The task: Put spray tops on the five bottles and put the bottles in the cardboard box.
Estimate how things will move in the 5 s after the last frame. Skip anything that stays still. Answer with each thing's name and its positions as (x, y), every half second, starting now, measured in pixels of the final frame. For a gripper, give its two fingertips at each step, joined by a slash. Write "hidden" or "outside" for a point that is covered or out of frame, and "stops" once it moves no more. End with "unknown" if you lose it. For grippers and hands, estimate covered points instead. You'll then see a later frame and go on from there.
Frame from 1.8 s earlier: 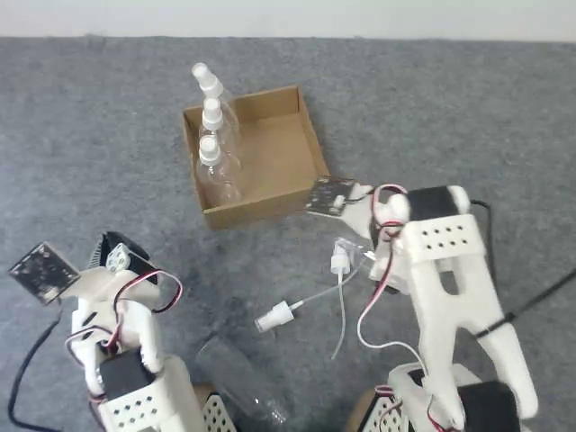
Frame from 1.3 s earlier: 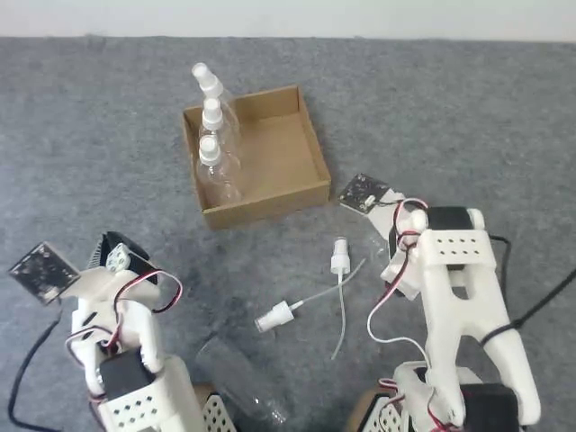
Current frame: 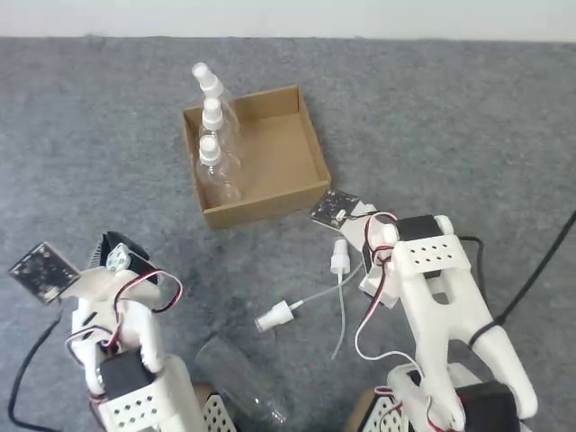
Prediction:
clear plastic bottle: hidden hidden hidden hidden hidden hidden (384, 293) hidden hidden hidden (423, 250)
left gripper: (103, 235)/(109, 232) (103, 235)/(109, 232) (103, 235)/(109, 232) (103, 235)/(109, 232) (103, 235)/(109, 232) (103, 235)/(109, 232) (103, 235)/(109, 232) (103, 235)/(109, 232) (107, 234)/(113, 231) (129, 227)/(135, 224) (158, 217)/(168, 216)
right gripper: (371, 280)/(399, 251) (367, 280)/(400, 252) (363, 280)/(401, 252) (357, 275)/(404, 255) (359, 274)/(399, 257) (364, 277)/(400, 258) (356, 274)/(394, 255) (347, 256)/(387, 237) (352, 256)/(392, 239) (374, 239)/(416, 230) (394, 226)/(437, 223)

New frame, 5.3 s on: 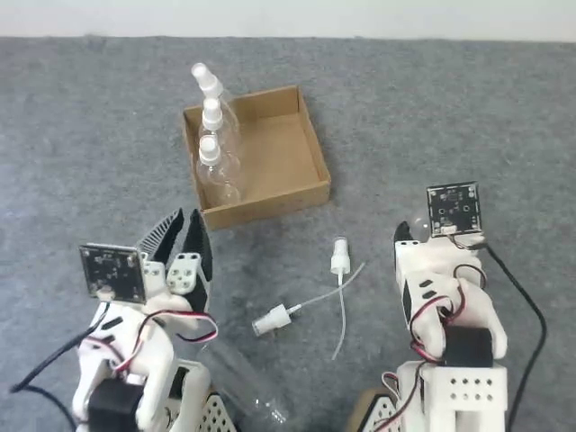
clear plastic bottle: (432, 245) (443, 237) (453, 231) stops
white spray top with tube: (340, 286) (340, 286) (340, 286) (340, 286) (340, 286) (340, 286) (336, 286) (328, 286) (325, 284) (316, 272) (292, 245)
white spray top with tube: (298, 306) (298, 306) (298, 306) (298, 306) (298, 306) (298, 306) (296, 311) (294, 319) (296, 321) (290, 321) (288, 318)
left gripper: (181, 209)/(196, 209) (239, 213)/(254, 216) (292, 220)/(308, 225) (321, 230)/(339, 233) (334, 236)/(354, 238) (337, 242)/(363, 245) (333, 247)/(360, 250) (329, 253)/(347, 256) (326, 250)/(338, 253) (312, 229)/(325, 231) (283, 201)/(299, 200)
right gripper: (403, 221)/(446, 220) (417, 215)/(460, 217) (429, 210)/(472, 214) stops

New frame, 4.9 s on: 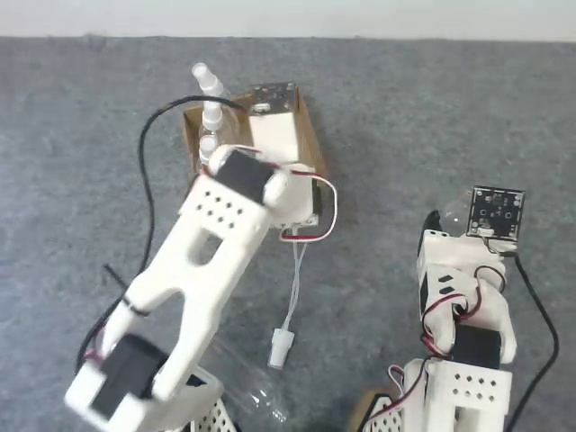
clear plastic bottle: (457, 234) (455, 233) (440, 233) (408, 237) (382, 246) (366, 254) (348, 258) (332, 258) (316, 257) (304, 258) (299, 262)
white spray top with tube: (296, 249) (275, 227) (262, 207) (246, 192) (231, 190) (227, 193) (222, 191) (201, 186) (179, 181) (170, 179) (179, 184)
left gripper: (287, 203)/(302, 203) (265, 194)/(283, 188) (248, 180)/(267, 173) (230, 170)/(249, 162) (214, 171)/(233, 163) (207, 174)/(227, 166) (200, 174)/(220, 166) (176, 170)/(193, 161) (151, 167)/(166, 157) (140, 166)/(153, 156) (150, 168)/(164, 159)
right gripper: (434, 211)/(476, 214) (431, 210)/(474, 213) (413, 212)/(457, 212) (377, 223)/(420, 214) (351, 241)/(392, 223) (336, 253)/(375, 229) (320, 258)/(355, 230) (303, 257)/(337, 225) (286, 256)/(319, 221) (274, 257)/(305, 220) (267, 261)/(297, 223)

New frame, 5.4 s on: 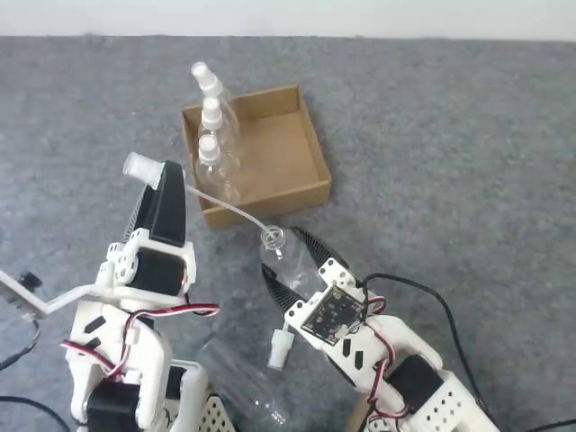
clear plastic bottle: (294, 265) (294, 265) (294, 265) (298, 260) (302, 257) (304, 257) (307, 256) (311, 254) stops
white spray top with tube: (187, 188) (204, 195) (220, 201) (244, 209) (264, 217) (272, 223) (284, 232) (296, 239) (302, 240) (307, 243) (306, 245)
left gripper: (157, 170)/(172, 161) (176, 175)/(193, 166) (194, 179)/(214, 171) (220, 184)/(242, 178) (239, 190)/(265, 185) (248, 196)/(274, 192) (260, 205)/(287, 204) (273, 213)/(300, 216) (279, 216)/(308, 222) (284, 228)/(319, 239) (264, 214)/(299, 221)
right gripper: (262, 264)/(292, 226) (262, 264)/(292, 226) (262, 264)/(292, 226) (266, 260)/(296, 223) (270, 257)/(300, 221) (273, 257)/(303, 220) (277, 256)/(306, 219) (281, 254)/(311, 216) stops

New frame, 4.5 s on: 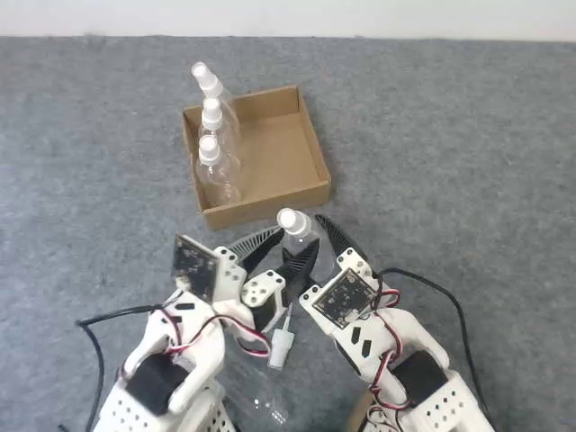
clear plastic bottle: (315, 254) (314, 255) (311, 262) (309, 266) (309, 266) (311, 265) (314, 263) (311, 267) (312, 270) (320, 268) (314, 268)
white spray top with tube: (307, 243) (306, 245) (300, 253) (297, 257) (297, 257) (300, 254) (303, 253) (299, 257) (301, 261) (311, 256) (307, 256)
left gripper: (284, 228)/(319, 239) (264, 214)/(299, 221) (258, 208)/(293, 214) (263, 209)/(289, 212) (261, 207)/(279, 210) (246, 201)/(265, 204) (251, 204)/(270, 207) (272, 209)/(290, 213) (273, 211)/(291, 216) (268, 210)/(288, 215) (267, 213)/(285, 217)
right gripper: (284, 249)/(316, 214) (283, 254)/(315, 217) (280, 264)/(309, 227) (278, 269)/(305, 232) (278, 269)/(305, 232) (281, 266)/(309, 230) (285, 266)/(314, 230) (285, 273)/(313, 237) (285, 277)/(310, 241) (293, 271)/(321, 237) (289, 273)/(318, 239)

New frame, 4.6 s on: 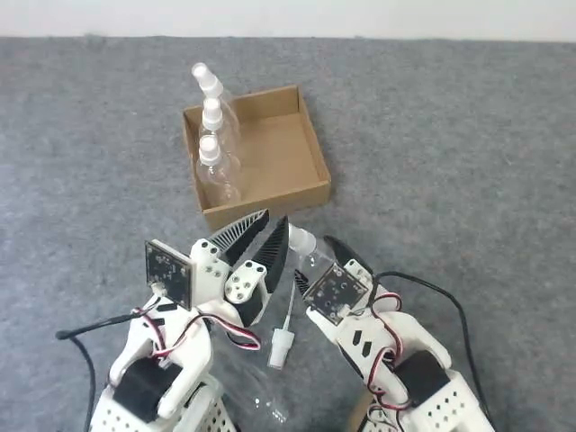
clear plastic bottle: (322, 267) (311, 268) (300, 268) (297, 273) (304, 266) (311, 254) (320, 249) (320, 248) (322, 223) (324, 198) (319, 171)
white spray top with tube: (313, 255) (306, 256) (299, 257) (303, 265) (308, 259) (316, 247) (324, 243) (325, 242) (330, 219) (335, 196) (332, 170)
left gripper: (267, 210)/(287, 215) (267, 213)/(285, 218) (267, 217)/(283, 220) (280, 225)/(296, 229) (270, 227)/(282, 231) (258, 228)/(264, 229) (204, 220)/(211, 220) (188, 239)/(193, 239) (178, 239)/(184, 239) (168, 240)/(174, 239) (160, 240)/(166, 239)
right gripper: (295, 269)/(324, 236) (288, 274)/(317, 240) (281, 280)/(310, 244) (280, 284)/(311, 247) (283, 275)/(316, 241) (289, 260)/(324, 229) (297, 254)/(333, 225) (298, 253)/(334, 224) (298, 229)/(339, 199) (299, 205)/(344, 175) (293, 179)/(341, 150)

